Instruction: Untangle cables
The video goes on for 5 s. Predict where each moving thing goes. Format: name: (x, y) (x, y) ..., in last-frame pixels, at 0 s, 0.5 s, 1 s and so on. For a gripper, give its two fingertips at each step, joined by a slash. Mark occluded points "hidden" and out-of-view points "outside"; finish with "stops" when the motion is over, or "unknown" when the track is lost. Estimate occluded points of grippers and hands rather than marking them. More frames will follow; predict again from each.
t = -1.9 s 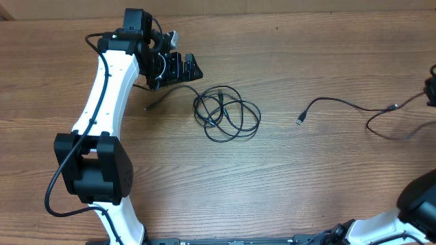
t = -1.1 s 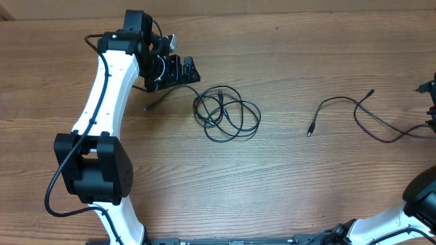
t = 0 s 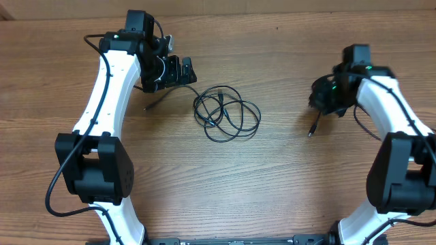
thin black USB cable: (215, 110) (215, 110) (215, 110) (215, 110) (215, 110) (213, 112) (211, 112) (213, 97) (215, 96) (215, 92) (214, 89)
black cable with silver plugs: (224, 112) (224, 112) (224, 112) (224, 112) (224, 112) (223, 113) (222, 113) (234, 84) (235, 75) (229, 65) (224, 54)
robot's left gripper: (167, 87)/(196, 80) (167, 87)/(196, 80) (167, 86)/(196, 78) (164, 86)/(194, 77) (163, 87)/(192, 78) (163, 88)/(192, 79) (164, 88)/(193, 80) (170, 87)/(197, 77) (193, 80)/(213, 72) (207, 75)/(219, 71) (192, 96)/(203, 93)
robot's right gripper: (311, 106)/(311, 106) (330, 120)/(330, 120) (304, 108)/(312, 113) (274, 92)/(285, 95) (248, 85)/(260, 85) (238, 97)/(250, 97) (235, 104)/(235, 104) (236, 55)/(236, 55) (237, 48)/(237, 48) (233, 48)/(233, 48) (249, 34)/(249, 34)

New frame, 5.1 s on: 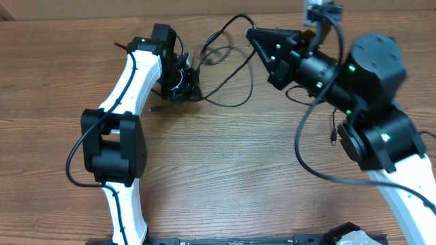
thin black USB cable: (214, 88) (221, 98) (213, 79) (262, 106) (248, 112) (244, 113) stops
black cable with silver plugs: (223, 53) (243, 58) (254, 46) (298, 67) (278, 95) (268, 100) (261, 98) stops
robot's left gripper: (191, 99)/(200, 97) (175, 111)/(185, 108) (165, 112)/(178, 108) (161, 113)/(182, 107) (176, 81)/(192, 76) (212, 80)/(220, 79) (234, 80)/(238, 81) (232, 80)/(234, 80) (225, 79)/(235, 77) (236, 73)/(242, 74) (248, 74)/(252, 75)
robot's right gripper: (253, 32)/(253, 32) (269, 21)/(269, 21) outside outside (272, 41)/(272, 41) (255, 39)/(255, 39) (255, 36)/(255, 36) (252, 34)/(252, 34) stops

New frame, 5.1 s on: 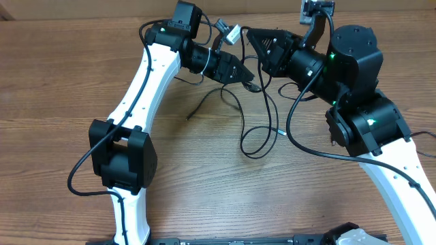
thin black USB cable: (242, 113) (242, 113) (241, 113) (236, 113) (233, 112) (233, 111) (234, 111) (234, 111) (235, 111) (236, 113) (236, 116)
black cable with silver plugs: (260, 95) (260, 96) (262, 100) (260, 102) (257, 102) (256, 101) (255, 100) (256, 99) (257, 98) (261, 96) (269, 93)
robot's left gripper: (246, 75)/(251, 76) (245, 76)/(248, 77) (243, 78)/(243, 78) (241, 73)/(241, 73) (235, 71)/(235, 71) (238, 71)/(238, 71) (238, 72)/(243, 70) (237, 73)/(240, 72) stops
robot's right gripper: (251, 35)/(251, 35) (256, 36)/(256, 36) (263, 43)/(269, 45) (257, 74)/(267, 77) (246, 92)/(255, 95) (241, 81)/(252, 84) (252, 75)/(252, 75) (254, 71)/(254, 71) (259, 68)/(259, 68) (268, 67)/(268, 67) (282, 63)/(282, 63)

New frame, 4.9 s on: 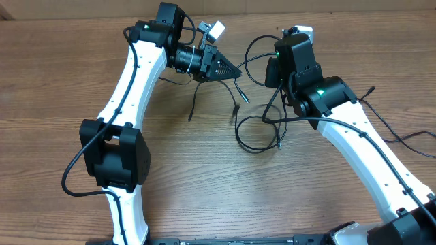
black cable with silver plugs: (268, 95) (272, 86) (276, 77) (311, 86) (334, 95) (320, 91) (299, 83) (281, 77) (279, 75) (274, 78) (276, 88)
robot's left gripper: (239, 73)/(239, 73) (199, 91)/(222, 86) (198, 91)/(225, 87) (198, 90)/(225, 86) (195, 90)/(223, 86) (196, 96)/(224, 89) (229, 105)/(257, 99) (243, 123)/(266, 112) (254, 106)/(254, 106) (243, 99)/(243, 99) (205, 83)/(205, 83)
robot's right gripper: (282, 64)/(282, 64) (273, 64)/(273, 64) (267, 13)/(267, 13) outside outside outside (273, 0)/(273, 0) (266, 10)/(266, 10) (258, 14)/(258, 14) (297, 42)/(297, 42) (298, 41)/(298, 41)

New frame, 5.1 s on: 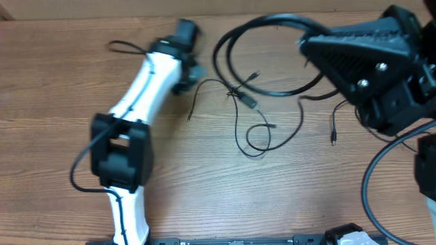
black cable with silver plugs: (276, 91) (284, 87) (286, 116) (293, 150) (305, 159) (313, 163) (314, 161) (315, 159) (315, 159) (311, 155) (305, 154)
robot's left gripper: (184, 84)/(184, 84) (154, 88)/(154, 88) (169, 90)/(169, 90) (183, 95)/(183, 95) (190, 101)/(190, 101) (189, 102)/(190, 102) (188, 104)/(191, 102) (186, 103)/(193, 101) stops
robot's right gripper: (309, 33)/(309, 33) (317, 17)/(317, 17) (274, 66)/(274, 66) (289, 107)/(289, 107) (320, 123)/(320, 123) (312, 122)/(346, 137) (290, 141)/(314, 148) (262, 181)/(281, 182) (260, 187)/(267, 187) (254, 172)/(254, 172) (259, 125)/(260, 125)

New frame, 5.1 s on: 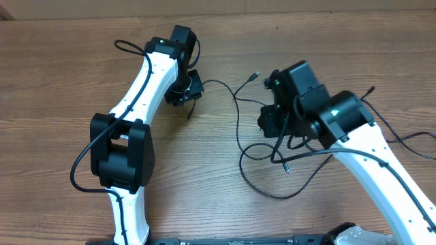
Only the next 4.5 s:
black cable with silver plugs: (304, 154) (304, 154) (304, 154) (303, 154) (291, 149) (289, 135) (300, 125) (319, 133) stops
robot's left gripper: (185, 103)/(195, 99) (184, 103)/(196, 99) (184, 103)/(196, 99) (184, 103)/(196, 99) (184, 104)/(196, 99) (184, 104)/(196, 99) (183, 104)/(196, 99) (182, 108)/(196, 103) (176, 114)/(201, 105) (150, 114)/(179, 102)
robot's right gripper: (260, 124)/(271, 122) (240, 159)/(259, 156) (239, 180)/(254, 177) (250, 184)/(250, 184) (226, 159)/(226, 159) (241, 119)/(241, 119) (279, 88)/(279, 88) (325, 89)/(349, 94) (302, 82)/(338, 90) (301, 82)/(336, 90)

